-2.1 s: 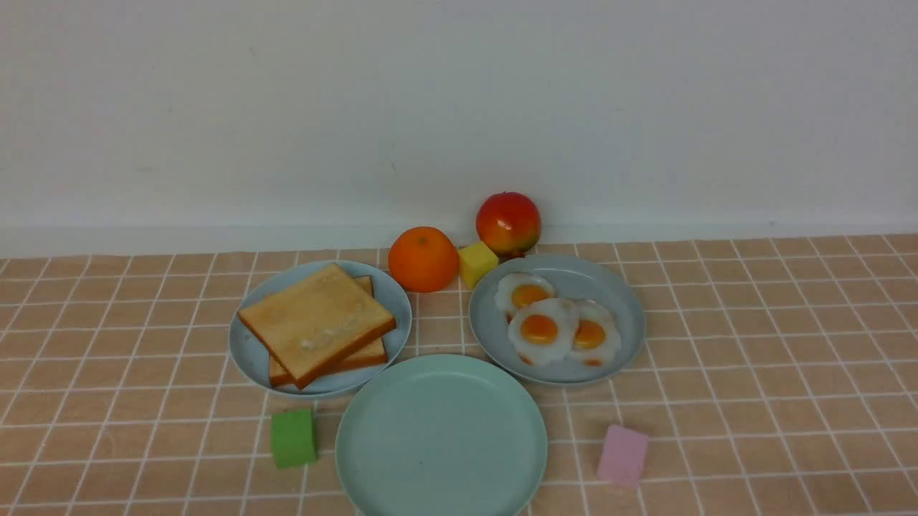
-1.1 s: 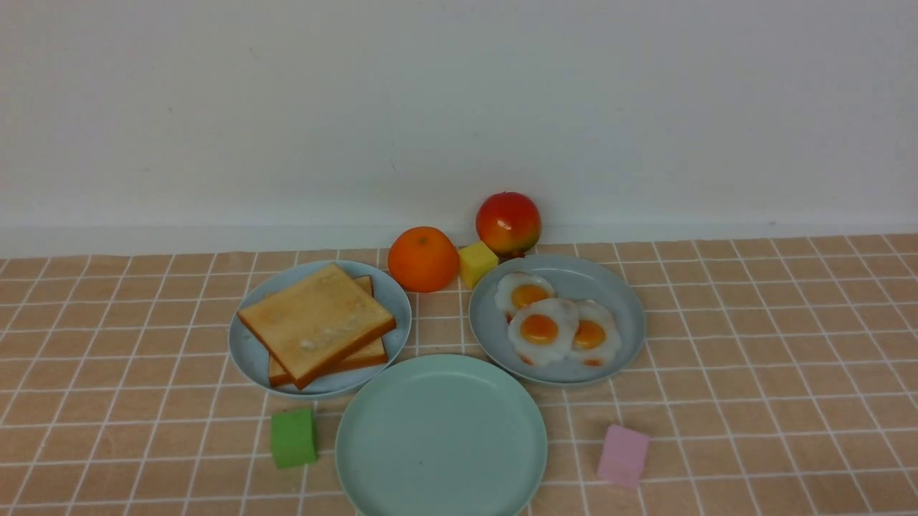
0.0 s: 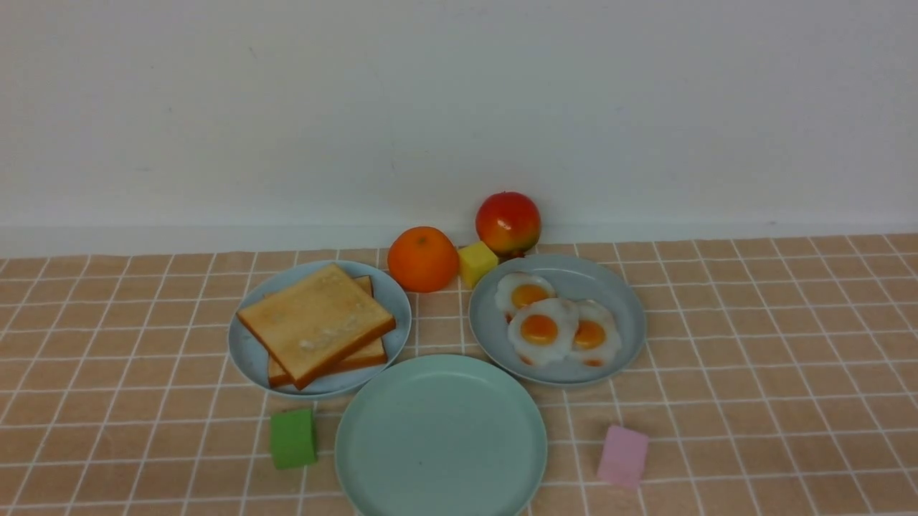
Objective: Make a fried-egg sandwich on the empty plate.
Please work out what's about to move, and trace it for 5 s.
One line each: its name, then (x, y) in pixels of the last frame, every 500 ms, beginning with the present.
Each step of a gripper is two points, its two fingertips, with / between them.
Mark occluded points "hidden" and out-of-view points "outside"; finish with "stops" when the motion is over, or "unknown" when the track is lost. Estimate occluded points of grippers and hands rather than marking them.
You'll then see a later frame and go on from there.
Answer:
toast slice: (317, 324) (317, 324) (317, 324) (317, 324) (317, 324) (319, 324) (321, 324) (322, 324) (370, 331) (448, 403) (445, 431)
robot's left gripper: outside outside outside/(8, 253) (198, 368)/(220, 342) (262, 354)/(283, 336) (259, 349)/(279, 332) (265, 355)/(283, 339) (275, 344)/(276, 342) (282, 295)/(284, 293) (397, 415)/(400, 414) (391, 427)/(394, 426)
robot's right gripper: outside outside outside (778, 367)/(813, 367) (643, 409)/(670, 404) (638, 410)/(665, 404) (639, 415)/(667, 409) (641, 421)/(668, 415) (647, 424)/(674, 417) stops

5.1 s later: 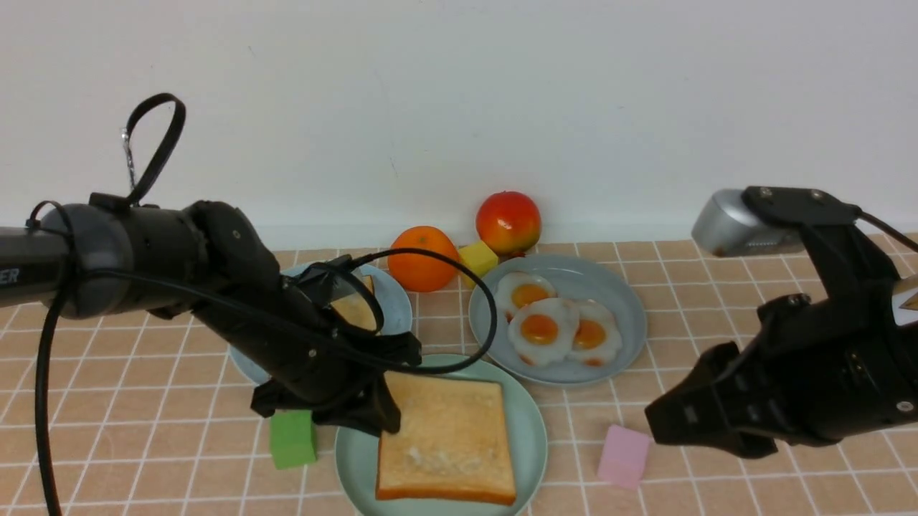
fried egg: (542, 331) (542, 331) (542, 331) (542, 331) (542, 331) (535, 335) (544, 304) (499, 318) (431, 412) (444, 421) (446, 426)
robot's left gripper: (389, 427)/(395, 425) (332, 379)/(381, 370) (305, 254)/(309, 255) (311, 281)/(311, 281) (311, 286)/(311, 286) (317, 300)/(317, 300) (293, 359)/(293, 359) (230, 352)/(231, 353) (224, 353)/(227, 354) (223, 354)/(226, 356) (203, 297)/(209, 297)
robot's right gripper: (652, 426)/(679, 417) (678, 305)/(723, 301) (613, 261)/(648, 270) (563, 281)/(592, 288) (548, 305)/(577, 314) (558, 310)/(566, 312) (568, 270)/(573, 271) (510, 290)/(515, 291) (446, 360)/(451, 361) (454, 367)/(486, 367) (550, 262)/(595, 253)

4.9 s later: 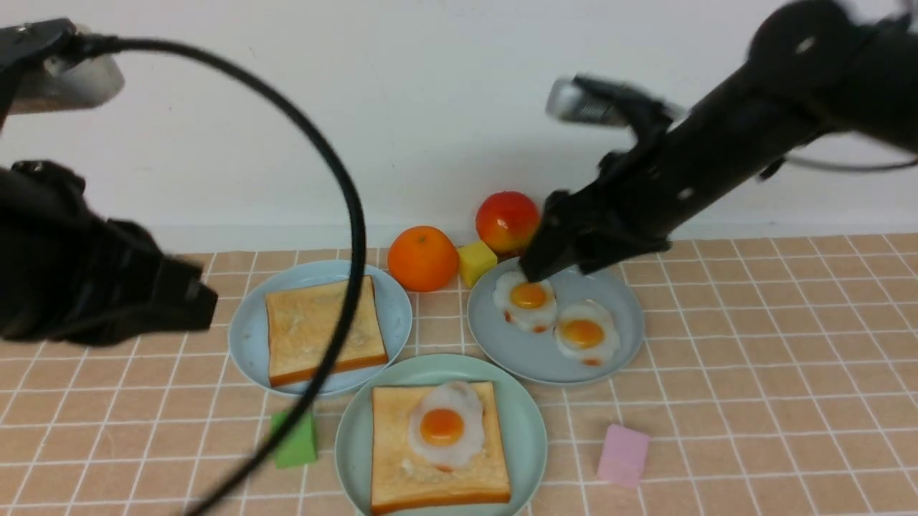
toast slice: (324, 331) (324, 331) (325, 331) (334, 336) (371, 361) (408, 387) (438, 408) stops
robot's left gripper: (200, 306)/(205, 307) (224, 300)/(235, 297) (237, 333)/(272, 324) (280, 360)/(298, 355) (288, 291)/(289, 290) (389, 399)/(390, 399) (382, 438)/(387, 437) (359, 443)/(402, 438) (361, 372)/(385, 369) outside outside
robot's right gripper: (528, 271)/(576, 265) (603, 253)/(618, 246) (723, 419)/(723, 419) (741, 440)/(741, 440) (731, 441)/(733, 439) (727, 432)/(730, 429) (728, 441)/(732, 436) (745, 439)/(751, 432) outside/(858, 515) outside outside

